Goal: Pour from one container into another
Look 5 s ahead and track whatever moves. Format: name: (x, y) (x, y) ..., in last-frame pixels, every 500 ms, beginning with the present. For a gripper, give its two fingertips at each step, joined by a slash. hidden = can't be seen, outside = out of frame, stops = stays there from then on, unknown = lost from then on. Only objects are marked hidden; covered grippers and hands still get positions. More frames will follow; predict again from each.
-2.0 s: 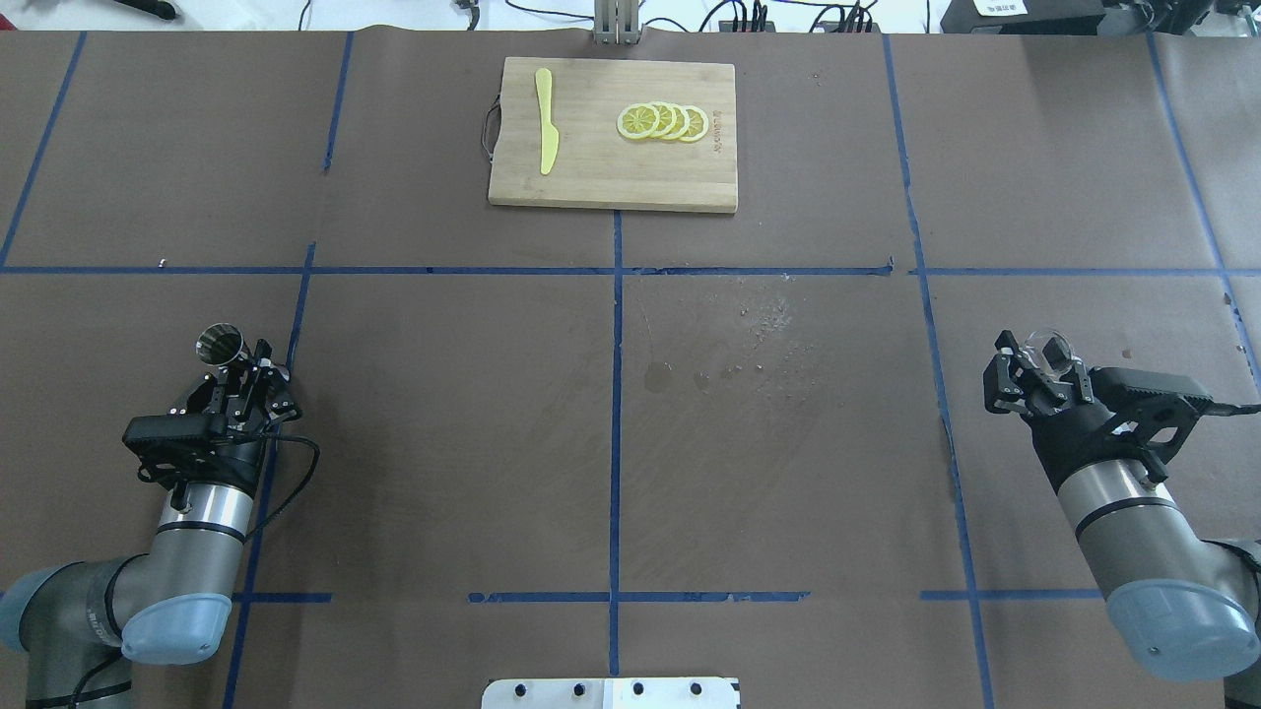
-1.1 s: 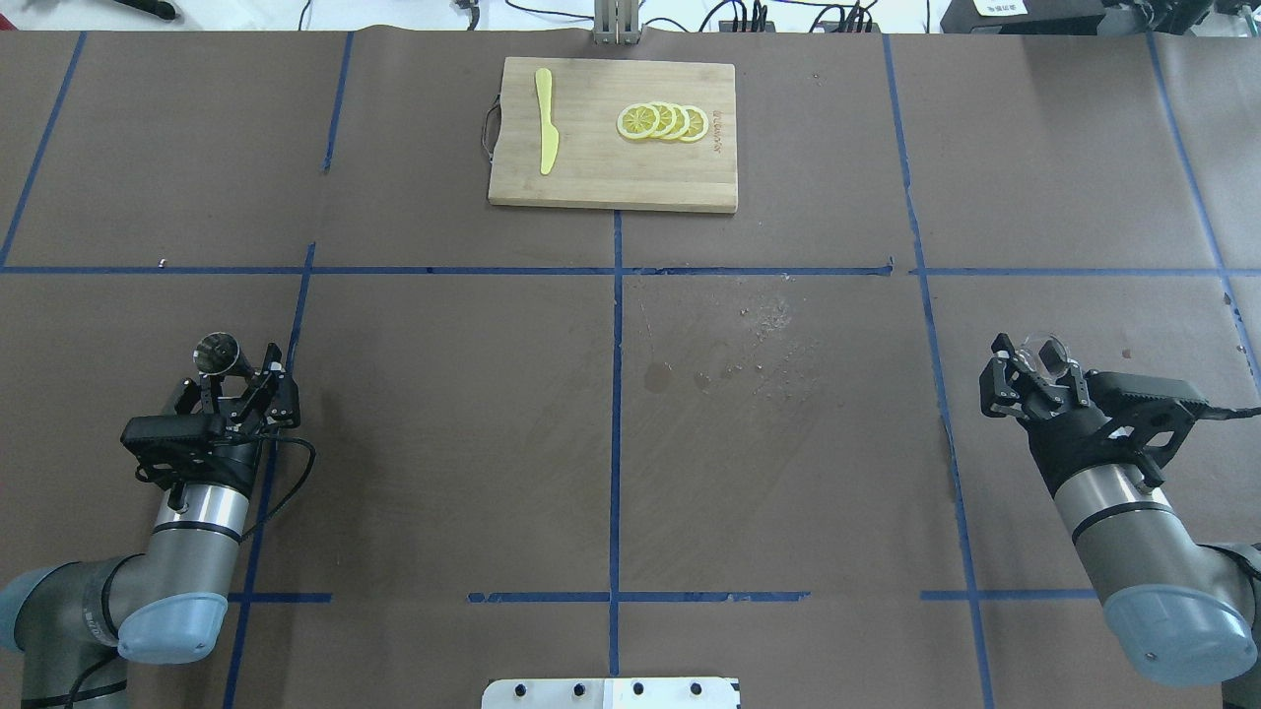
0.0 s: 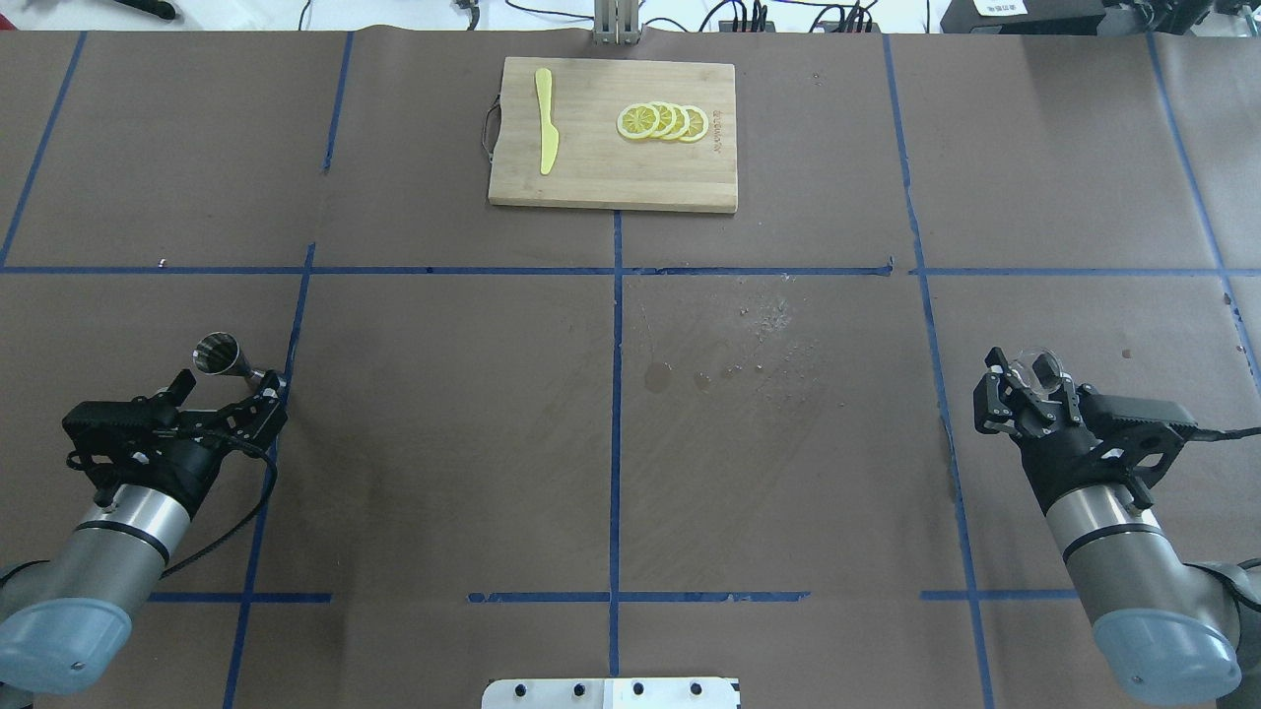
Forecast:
small clear glass cup: (1025, 374) (1023, 388) (1024, 394) (1017, 408) (995, 428) stops
robot's left gripper: (198, 371)/(276, 373) (190, 407)/(267, 414) (176, 432)/(252, 446) (178, 434)/(255, 453) (168, 424)/(245, 445) (163, 421)/(240, 443) (160, 420)/(238, 441) stops
robot's right gripper: (992, 353)/(1034, 357) (989, 367)/(1030, 372) (994, 372)/(1035, 377) (988, 391)/(1028, 394) (964, 407)/(1003, 409) (962, 410)/(1002, 412) (954, 413)/(1012, 416) (941, 416)/(1013, 420) (942, 423)/(1015, 426) (969, 437)/(1045, 440) (987, 481)/(1065, 482)

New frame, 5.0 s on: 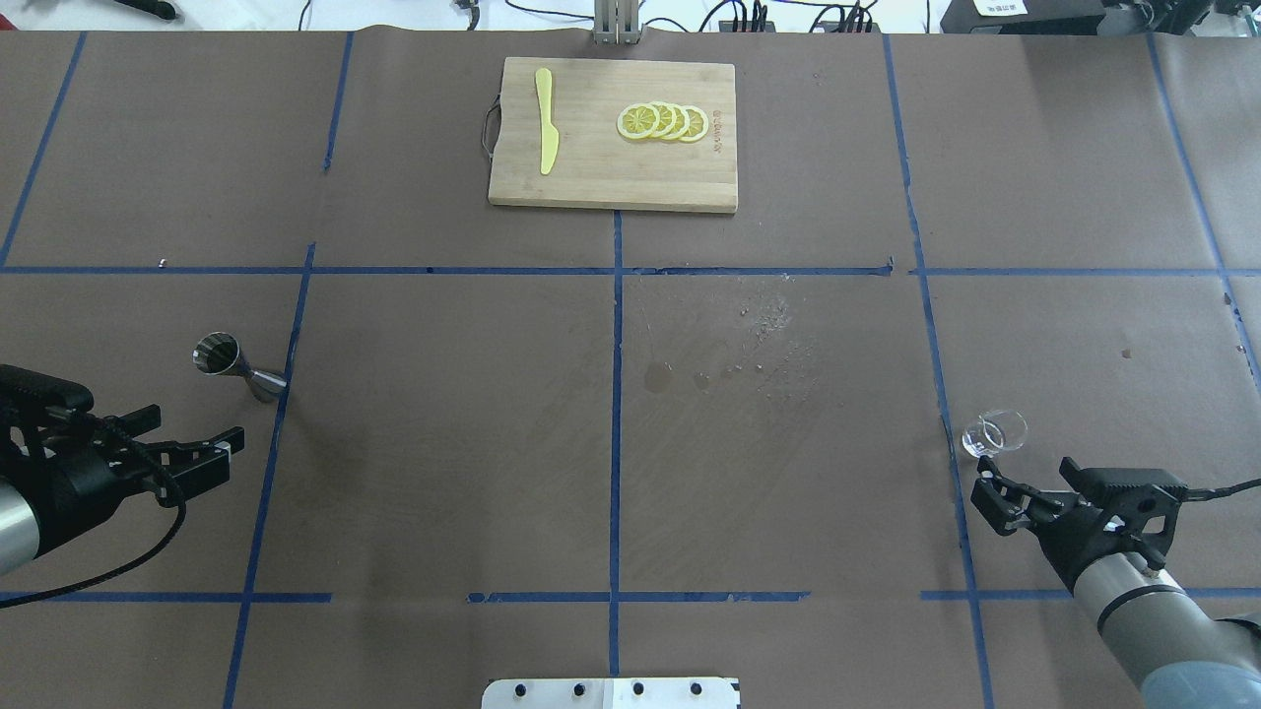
robot's left gripper: (165, 411)/(242, 433) (168, 414)/(244, 436) (133, 397)/(210, 423) (59, 372)/(142, 405) (68, 356)/(147, 395) (40, 255)/(124, 304) outside outside outside outside outside
robot's right gripper: (988, 484)/(1066, 485) (990, 525)/(1077, 530) (1036, 504)/(1134, 511) (1108, 474)/(1208, 477) (1202, 446)/outside outside outside outside outside outside outside

